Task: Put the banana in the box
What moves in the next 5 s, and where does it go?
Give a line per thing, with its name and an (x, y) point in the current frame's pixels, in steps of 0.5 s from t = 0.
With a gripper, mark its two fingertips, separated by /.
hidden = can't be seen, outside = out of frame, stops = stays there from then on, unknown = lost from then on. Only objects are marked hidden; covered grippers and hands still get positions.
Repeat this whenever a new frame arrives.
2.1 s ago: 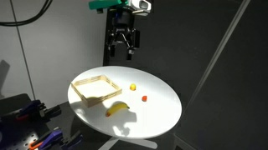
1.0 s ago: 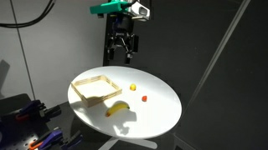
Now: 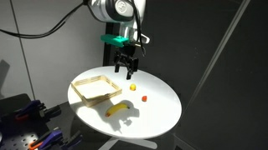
gripper: (128, 79)/(117, 73) (125, 88)/(116, 82) (122, 96)/(113, 89) (122, 97)/(113, 89) (124, 96)/(115, 89) (123, 99)/(114, 92) (120, 104)/(111, 97) (121, 107)/(112, 100) (122, 109)/(114, 103) (120, 107)/(113, 101) (121, 110)/(114, 103)

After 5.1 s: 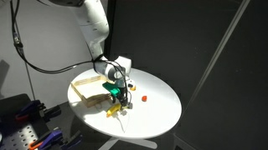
yellow banana: (117, 109) (118, 110) (119, 109) (116, 102) (109, 95) (102, 90) (98, 87) (97, 87) (97, 87) (97, 86) (97, 84)
gripper: (121, 110)/(114, 103) (120, 111)/(117, 108) (120, 110)/(117, 107) (118, 102)/(114, 100) (110, 94)/(106, 92) (102, 90)/(99, 88) (99, 87)/(95, 85) (98, 87)/(94, 85) (98, 87)/(94, 85) (98, 86)/(94, 85) (98, 84)/(94, 82)

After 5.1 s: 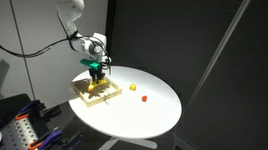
yellow banana: (97, 84) (95, 85) (94, 88) stops
gripper: (98, 84)/(94, 82) (95, 85)/(92, 84) (97, 87)/(91, 85) (99, 84)/(90, 80) (101, 78)/(93, 75) (103, 74)/(95, 71) (105, 72)/(98, 69) (101, 72)/(93, 68) (96, 69)/(86, 65) (95, 65)/(85, 61) (98, 63)/(90, 58)

